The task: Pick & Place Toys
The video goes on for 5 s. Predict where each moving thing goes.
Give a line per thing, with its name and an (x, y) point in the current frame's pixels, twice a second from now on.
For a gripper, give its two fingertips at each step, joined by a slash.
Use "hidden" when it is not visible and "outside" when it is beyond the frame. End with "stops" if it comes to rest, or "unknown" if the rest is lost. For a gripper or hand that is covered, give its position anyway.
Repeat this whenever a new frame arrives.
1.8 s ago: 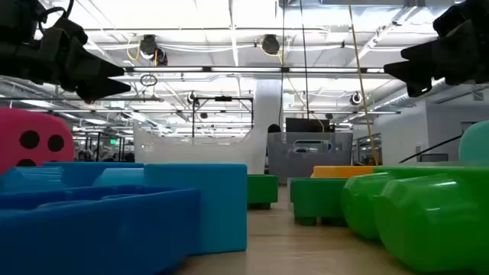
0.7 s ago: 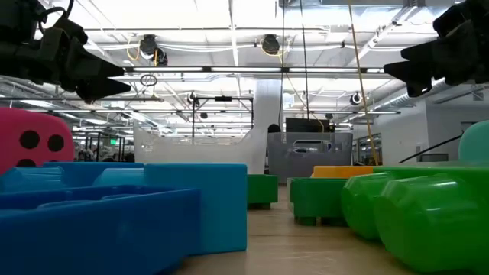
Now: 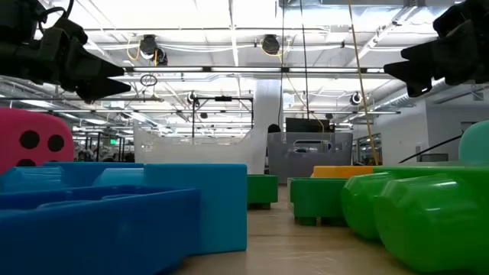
robot's right gripper: (399, 63)/(384, 74) (399, 63)/(384, 74) (399, 63)/(384, 74) (399, 63)/(384, 74) (399, 63)/(384, 74) (399, 63)/(384, 74) (399, 63)/(384, 74) (399, 63)/(384, 74) (399, 63)/(384, 74) (399, 63)/(384, 74) outside/(389, 22)

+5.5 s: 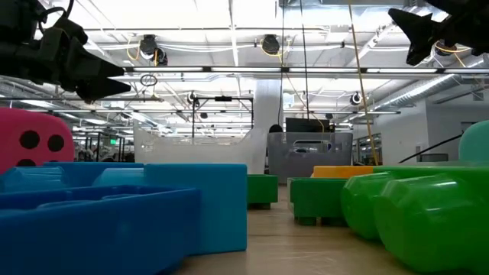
teal foam die: (486, 159) (486, 159) (486, 159) (486, 159) (486, 159) (470, 160) (443, 163) (416, 165) (405, 166) stops
dark green toy block: (326, 201) (326, 201) (326, 201) (326, 201) (326, 201) (324, 201) (320, 201) (316, 202) stops
orange toy block: (343, 182) (343, 182) (343, 182) (343, 182) (343, 182) (341, 182) (337, 182) (333, 182) stops
robot's right gripper: outside/(388, 16) outside/(391, 9) outside outside/(384, 6) outside outside outside (485, 192)/outside (460, 183)/(487, 177) (453, 185)/(487, 181) (462, 182)/(476, 181)

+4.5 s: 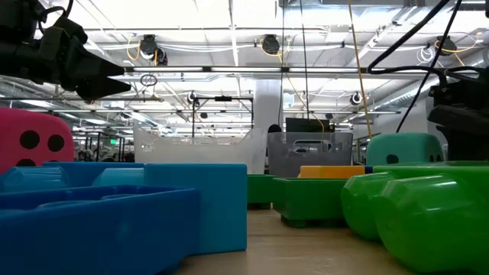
white toy block: (472, 171) (472, 171) (470, 155) (438, 114) (310, 21) (290, 93) (296, 131) (296, 150) hidden hidden hidden
robot's right gripper: (453, 185)/(487, 181) (462, 182)/(476, 181) outside (471, 135)/(473, 140) (297, 5)/(296, 11) (289, 123)/(292, 124) (296, 135)/(302, 138) (291, 132)/(304, 136) (275, 35)/(275, 57) outside/(356, 6) outside

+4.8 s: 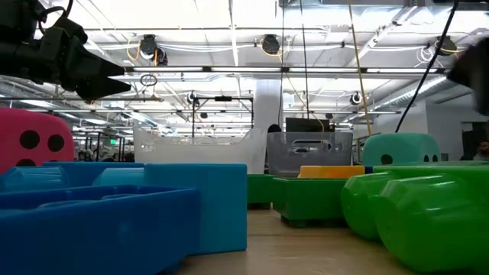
robot's right gripper: outside/(482, 123) outside outside (422, 129)/(413, 139) outside outside/(336, 5) outside outside outside outside outside/(482, 174)

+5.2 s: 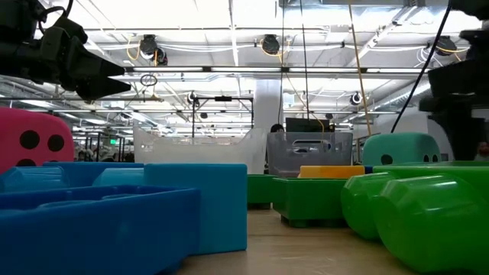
white toy block: hidden hidden hidden (449, 134) (356, 70) (300, 51) (296, 93) (293, 136) (295, 151) hidden hidden
robot's right gripper: outside/(465, 177) outside/(454, 205) outside/(469, 210) outside/(430, 167) (352, 68)/(326, 87) (275, 40)/(278, 64) (287, 115)/(300, 123) (294, 135)/(300, 134) (297, 160)/(301, 152) (297, 157)/(302, 146) (312, 64)/(309, 78)

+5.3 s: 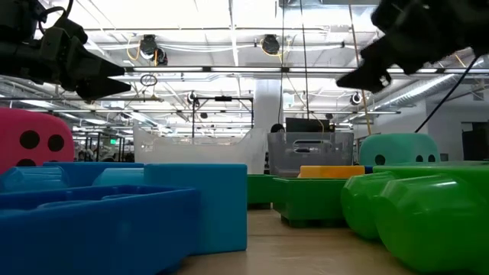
turquoise toy block: (174, 208) (174, 208) (174, 208) (174, 208) (174, 208) (174, 208) (174, 208) (175, 208) (180, 208) (185, 209) (187, 209)
pink foam die: (28, 155) (28, 155) (28, 155) (28, 155) (28, 155) (28, 155) (28, 155) (27, 155) (22, 156) (17, 158) (17, 158)
robot's left gripper: (132, 88)/(125, 73) (132, 87)/(125, 74) (131, 90)/(124, 68) (132, 87)/(127, 55) (139, 57)/(125, 14) (138, 24)/outside (68, 111)/(70, 57) (35, 180)/(76, 176) (31, 195)/(69, 201) (45, 201)/(82, 203) (89, 153)/(120, 147)
robot's right gripper: (356, 62)/(336, 87) (372, 33)/(350, 50) (375, 44)/(372, 47) (372, 68)/(372, 68) (373, 65)/(373, 65) (373, 67)/(373, 67) (374, 58)/(374, 58) (381, 50)/(381, 50) (385, 48)/(385, 48) stops

